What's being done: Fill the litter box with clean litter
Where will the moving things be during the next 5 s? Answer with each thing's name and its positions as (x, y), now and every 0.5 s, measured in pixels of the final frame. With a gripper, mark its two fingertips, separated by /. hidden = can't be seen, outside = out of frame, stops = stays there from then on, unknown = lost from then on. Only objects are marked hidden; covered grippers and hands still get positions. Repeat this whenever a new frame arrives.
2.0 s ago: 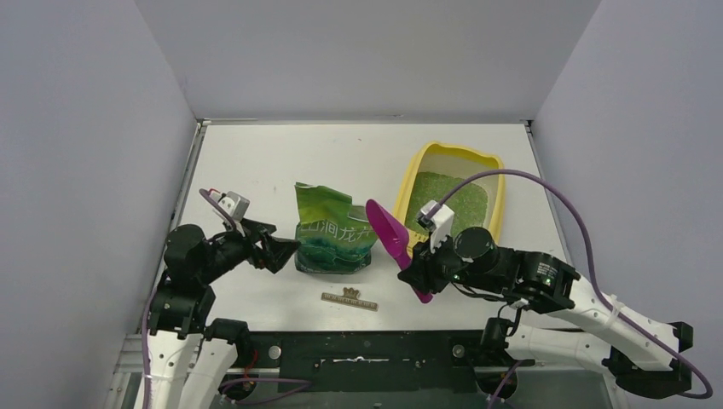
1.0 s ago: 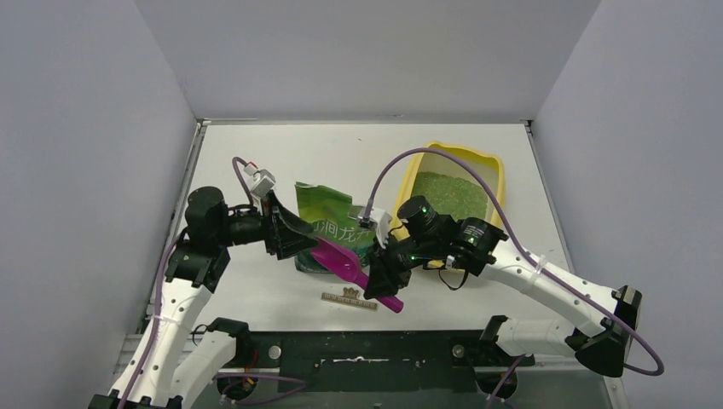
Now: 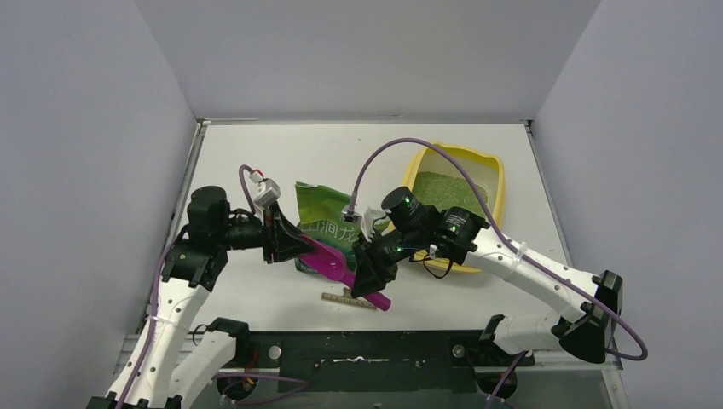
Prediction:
magenta plastic scoop: (338, 269) (337, 256) (336, 242) (335, 230) (334, 222) (333, 217) stops
robot's left gripper: (315, 243)/(316, 247) (312, 241)/(313, 243) (306, 225)/(308, 226) (306, 222)/(307, 222) (306, 217)/(307, 217) stops
robot's right gripper: (353, 293)/(355, 287) (347, 289)/(362, 266) (384, 228)/(411, 212) (389, 202)/(401, 196) (381, 201)/(387, 196) (362, 217)/(367, 212) (364, 209)/(367, 206) (363, 209)/(364, 207) (361, 211)/(362, 208) stops

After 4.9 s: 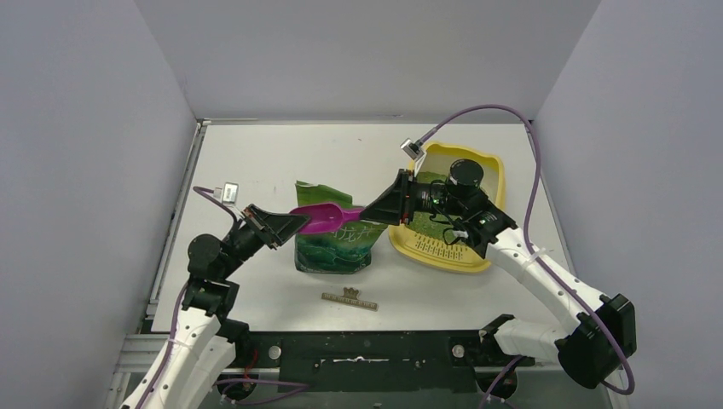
magenta plastic scoop: (333, 217) (348, 215) (381, 201) (392, 202) (390, 206) (386, 208) (382, 209) (379, 212) (374, 214) (374, 216) (378, 219)
robot's left gripper: (309, 214)/(309, 214) (300, 216)/(310, 219) (290, 222)/(307, 227) (281, 229)/(302, 234) (275, 233)/(298, 239) (274, 231)/(298, 239) (277, 208)/(303, 224) (291, 184)/(313, 206) (315, 189)/(319, 197) (316, 199)/(317, 200) (313, 199)/(314, 201)
robot's right gripper: (359, 215)/(360, 212) (372, 213)/(375, 210) (401, 202)/(406, 199) (409, 202)/(416, 200) (405, 203)/(412, 201) (401, 205)/(408, 204) (396, 202)/(404, 203) (388, 204)/(395, 205) (380, 205)/(387, 207) (385, 208)/(391, 209) (387, 216)/(396, 216)

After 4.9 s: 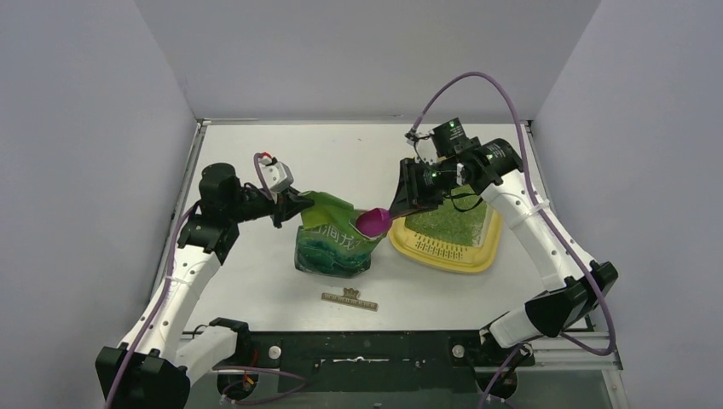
magenta plastic scoop: (380, 219) (369, 220) (367, 218) (365, 216) (363, 222) (360, 223) (359, 224) stops
robot's left gripper: (313, 199)/(314, 201) (313, 200)/(314, 202) (314, 201)/(315, 202) (314, 203)/(315, 204) (313, 201)/(315, 206) (314, 208)/(317, 216) (314, 206)/(318, 216) (318, 209)/(320, 213) (320, 209)/(326, 219) (318, 209)/(326, 219) (316, 198)/(323, 208)
robot's right gripper: (391, 214)/(399, 214) (372, 217)/(380, 217) (365, 217)/(373, 217) (365, 203)/(374, 204) (362, 215)/(371, 214) (359, 214)/(369, 213) stops

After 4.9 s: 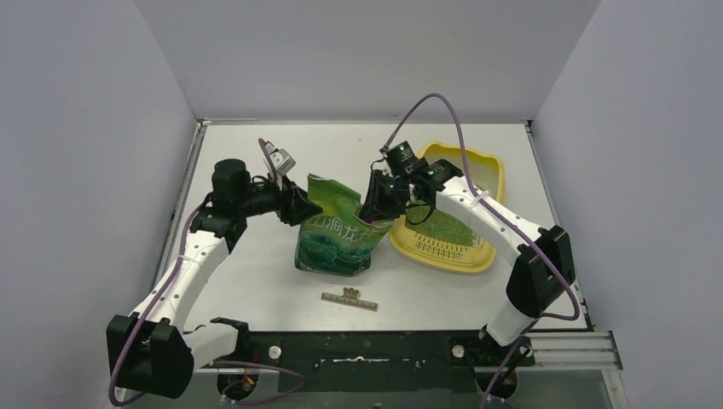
magenta plastic scoop: (356, 227) (354, 227) (352, 224) (365, 217) (376, 215) (383, 216) (387, 216) stops
robot's left gripper: (314, 198)/(322, 208) (319, 199)/(327, 210) (322, 201)/(326, 206) (325, 205)/(325, 206) stops
robot's right gripper: (361, 217)/(369, 219) (359, 220)/(366, 223) (353, 212)/(359, 217) (368, 207)/(372, 213) (386, 205)/(389, 211) (401, 206)/(403, 211) (401, 207)/(402, 211) (401, 211)/(401, 216) (415, 208)/(415, 213) stops

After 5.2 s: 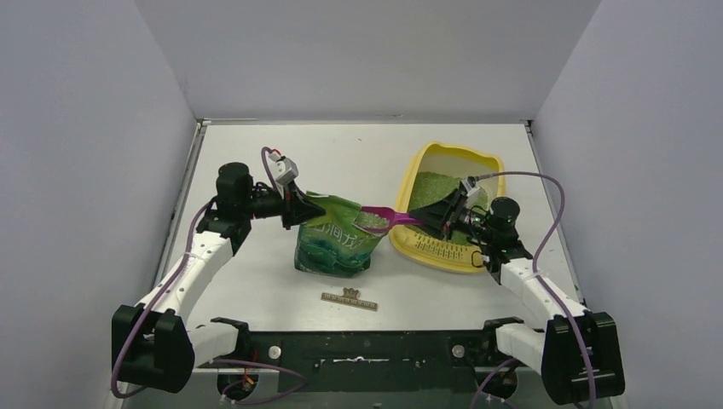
magenta plastic scoop: (389, 220) (397, 218) (411, 208) (444, 185) (470, 177) (476, 180) (475, 176) (472, 171) (468, 166) (486, 171) (487, 187)
robot's left gripper: (325, 209)/(326, 210) (326, 209)/(326, 210) (326, 209)/(326, 210) (326, 209)/(326, 210) (324, 206)/(327, 212) (315, 198)/(328, 218) (306, 192)/(323, 212) (302, 191)/(321, 210) stops
robot's right gripper: (411, 213)/(411, 218) (427, 213)/(427, 218) (441, 204)/(440, 210) (477, 182)/(475, 187) (494, 179)/(492, 186) (498, 183)/(498, 190) (486, 172)/(488, 178) (485, 162)/(487, 169) (482, 163)/(484, 170) (505, 167)/(507, 174) (504, 185)/(507, 193)

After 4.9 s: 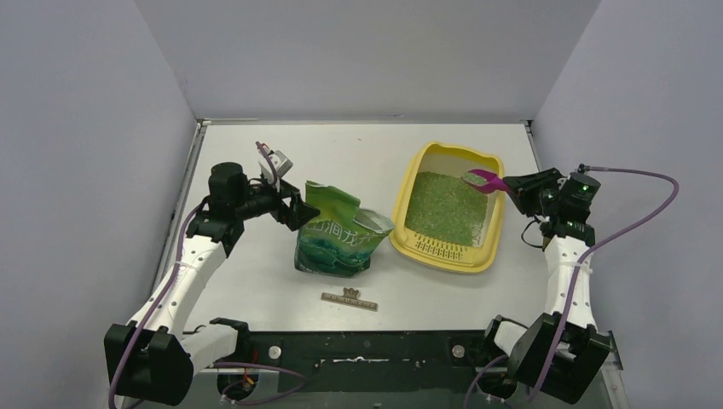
magenta plastic scoop: (490, 183) (473, 204) (463, 226) (475, 234) (491, 230) (476, 210) (425, 196) (402, 207) (385, 214) (369, 222) (359, 229)
robot's right gripper: (506, 180)/(508, 187) (490, 197)/(492, 205) (475, 221)/(478, 228) (481, 230)/(486, 237) (504, 227)/(511, 233) (491, 200)/(498, 206) (442, 187)/(447, 191) (419, 197)/(425, 200) (397, 202)/(403, 205) (368, 216)/(375, 217) (358, 223)/(366, 224)

